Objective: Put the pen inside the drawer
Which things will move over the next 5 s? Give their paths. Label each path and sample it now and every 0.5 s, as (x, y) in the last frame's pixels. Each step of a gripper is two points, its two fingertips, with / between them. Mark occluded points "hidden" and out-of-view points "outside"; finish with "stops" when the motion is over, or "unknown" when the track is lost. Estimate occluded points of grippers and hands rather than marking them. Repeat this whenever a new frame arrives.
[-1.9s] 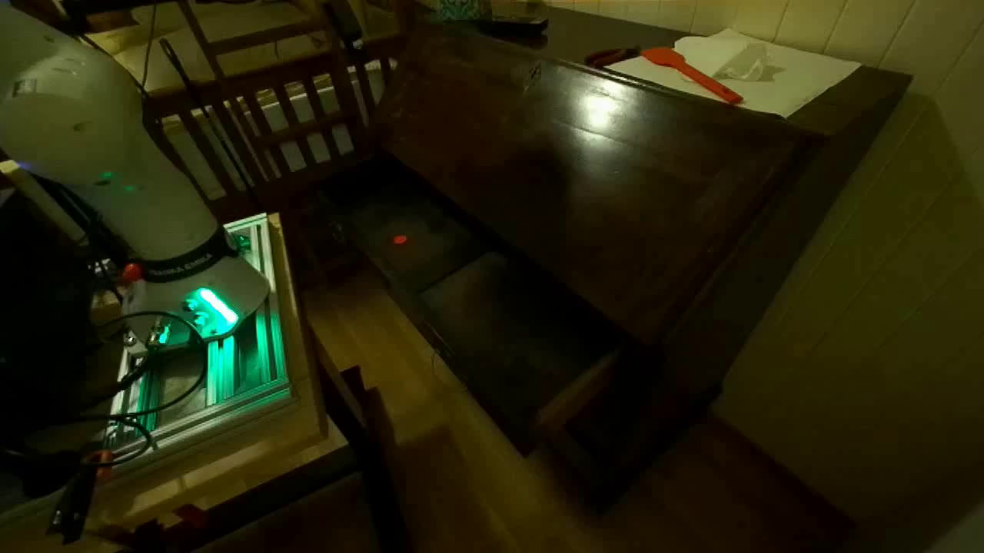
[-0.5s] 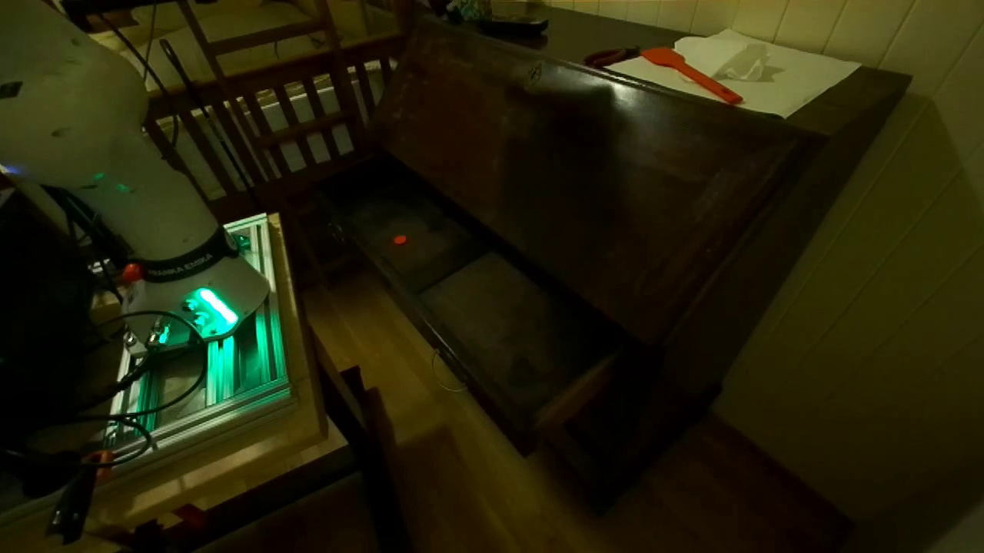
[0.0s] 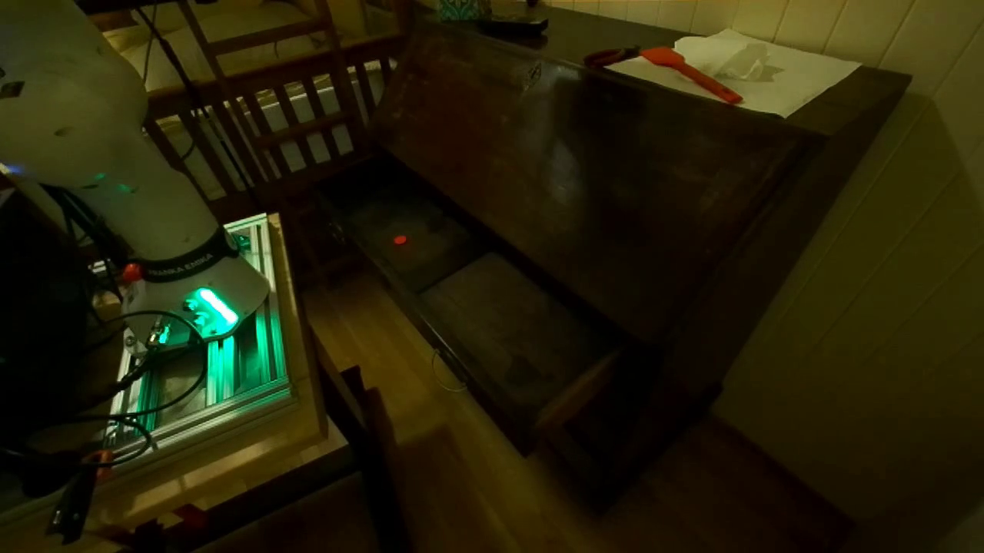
red-handled pliers: (612, 57) (612, 57) (612, 57) (612, 57) (612, 57) (612, 57) (610, 57) (607, 57) (569, 33) (470, 17) (398, 86)
gripper: (535, 0)/outside (550, 0)/outside (570, 17)/(545, 7) (592, 34)/(564, 24) (603, 49)/(581, 41) (603, 49)/(587, 43) (607, 53)/(595, 49) (604, 52)/(601, 51) (570, 32)/(567, 30) outside (403, 30)/(401, 23)

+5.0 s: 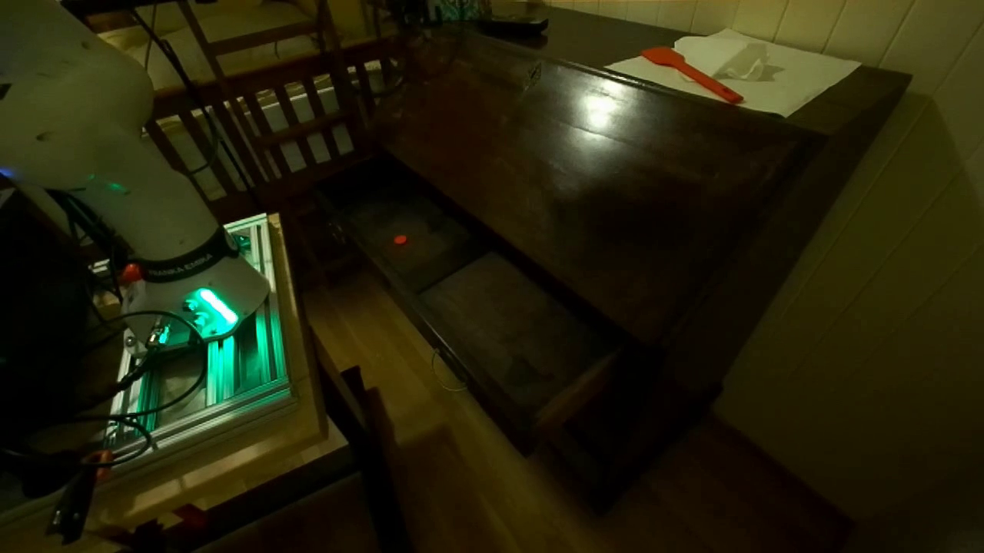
red-handled pliers: (398, 86) (431, 157) (452, 194) (430, 235) (469, 292) (486, 322) (508, 332) (532, 342) (544, 353) (551, 358) (553, 358)
gripper: (403, 30)/(401, 23) (427, 161)/(425, 156) (445, 190)/(442, 185) (425, 230)/(423, 225) (463, 280)/(463, 275) (486, 315)/(487, 310) (507, 317)/(508, 312) (531, 330)/(532, 326) (548, 339)/(550, 335) (558, 348)/(559, 343) (551, 360)/(555, 336)

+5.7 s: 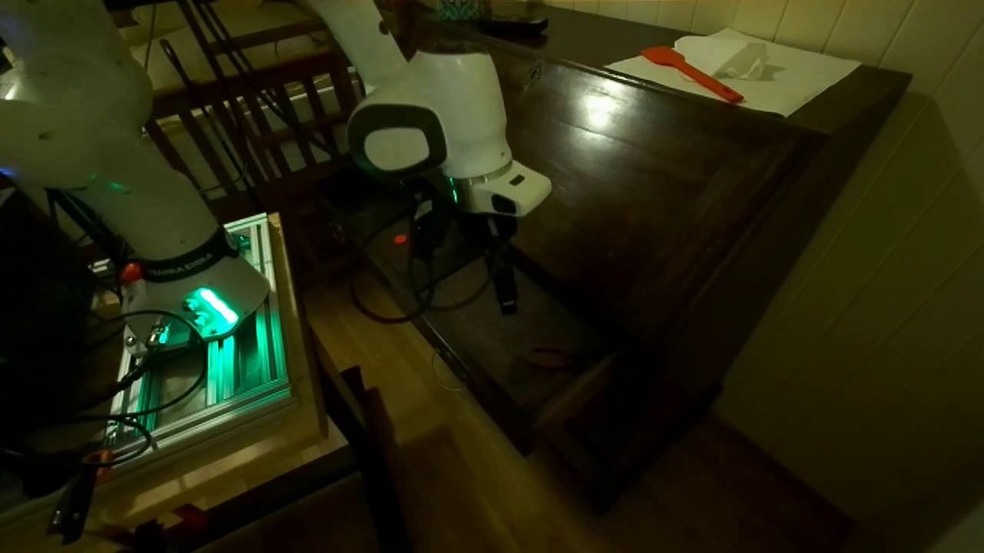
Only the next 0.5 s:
gripper: (510, 312)/(501, 278) (482, 223)/(454, 205)

